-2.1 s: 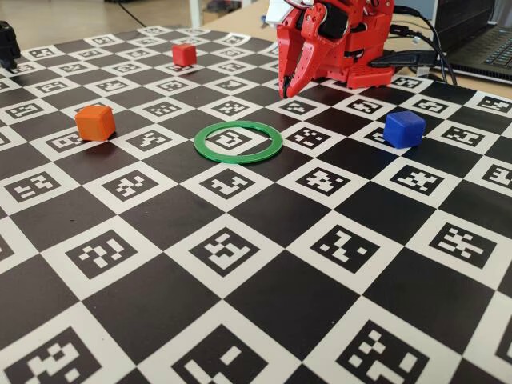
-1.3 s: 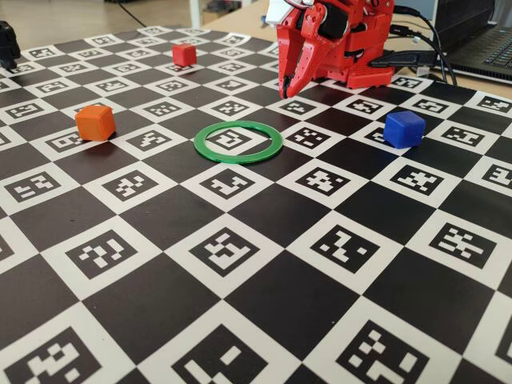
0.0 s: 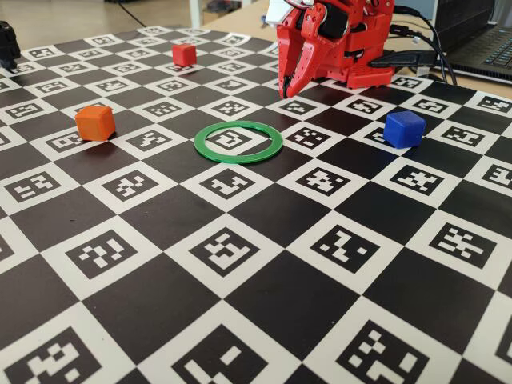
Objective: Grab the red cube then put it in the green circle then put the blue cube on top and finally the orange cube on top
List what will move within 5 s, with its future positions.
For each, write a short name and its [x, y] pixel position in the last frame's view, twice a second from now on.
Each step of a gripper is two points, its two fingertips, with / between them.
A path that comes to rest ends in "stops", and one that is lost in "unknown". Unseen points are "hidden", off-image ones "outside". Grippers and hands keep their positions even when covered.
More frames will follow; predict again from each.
red robot gripper: [290, 96]/[283, 98] [289, 96]/[283, 98] [289, 96]/[283, 98] outside outside outside outside outside outside [169, 27]/[192, 31] [169, 36]/[193, 42]

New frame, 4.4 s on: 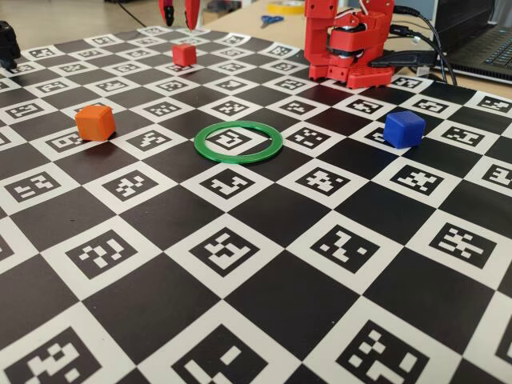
red cube: [184, 55] [184, 55] [184, 55] [184, 55] [184, 55] [184, 55] [179, 50] [173, 36] [156, 7] [171, 2] [195, 33]
red robot gripper: [169, 26]/[192, 29] [169, 35]/[193, 40] [169, 44]/[194, 51] [169, 53]/[195, 62] [175, 57]/[195, 62] [175, 57]/[194, 63] [170, 52]/[189, 58] [163, 39]/[184, 44] outside [154, 6]/[194, 7] [174, 40]/[212, 35]

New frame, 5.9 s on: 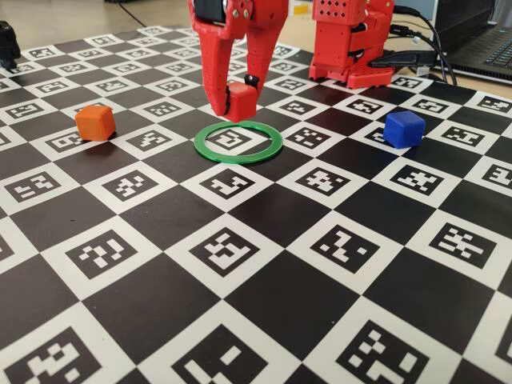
red cube: [239, 102] [241, 118] [241, 125] [241, 128] [240, 128] [240, 127] stops
red robot gripper: [220, 116]/[250, 99] [223, 133]/[251, 116] [223, 139]/[251, 121] [224, 142]/[251, 124] [208, 143]/[252, 125] [195, 138]/[253, 120] [195, 107]/[255, 94] [196, 75]/[257, 68] [204, 39]/[263, 38] outside outside

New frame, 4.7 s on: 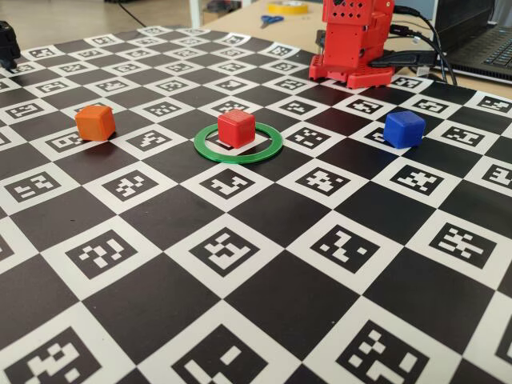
blue cube: [404, 130] [404, 130] [404, 130] [404, 130] [404, 130] [404, 130] [404, 130] [402, 128] [400, 126] [397, 124] [379, 73]
red robot gripper: outside outside [481, 41]/[406, 33] [453, 92]/[390, 71] [432, 136]/[380, 104] [429, 155]/[379, 121] [431, 161]/[382, 126] [426, 158]/[383, 126] [415, 152]/[384, 125] [405, 146]/[384, 124] [385, 98]/[366, 78]

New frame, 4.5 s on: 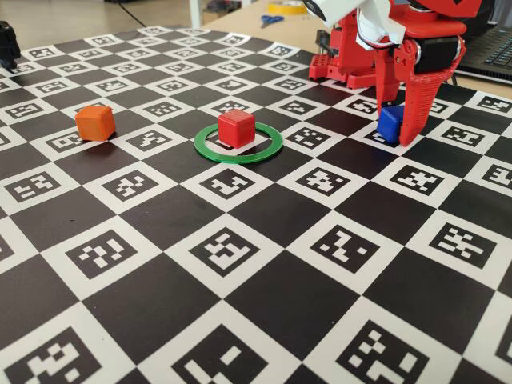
blue cube: [397, 124] [379, 73] [349, 29] [285, 21] [267, 44] [250, 68] [239, 86] [239, 95] [239, 99] stops
red robot gripper: [405, 146]/[384, 124] [385, 98]/[366, 78] [350, 55]/[341, 37] [270, 41]/[293, 25] [251, 63]/[277, 48] [231, 86]/[260, 70] [219, 104]/[250, 88] [219, 113]/[250, 96] [219, 117]/[250, 100] [216, 119]/[250, 102] [213, 121]/[250, 104]

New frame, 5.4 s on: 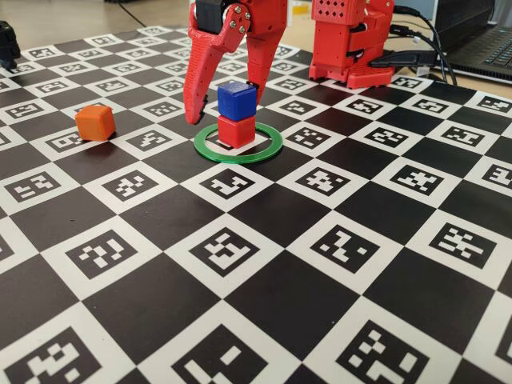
red robot gripper: [193, 124]/[253, 105] [189, 119]/[259, 102] [171, 75]/[248, 68] [105, 13]/[192, 28] [32, 12]/[140, 41] [37, 53]/[135, 74] [42, 92]/[130, 106] [48, 116]/[126, 126] [54, 121]/[114, 129] [74, 128]/[114, 132] [78, 127]/[119, 129]

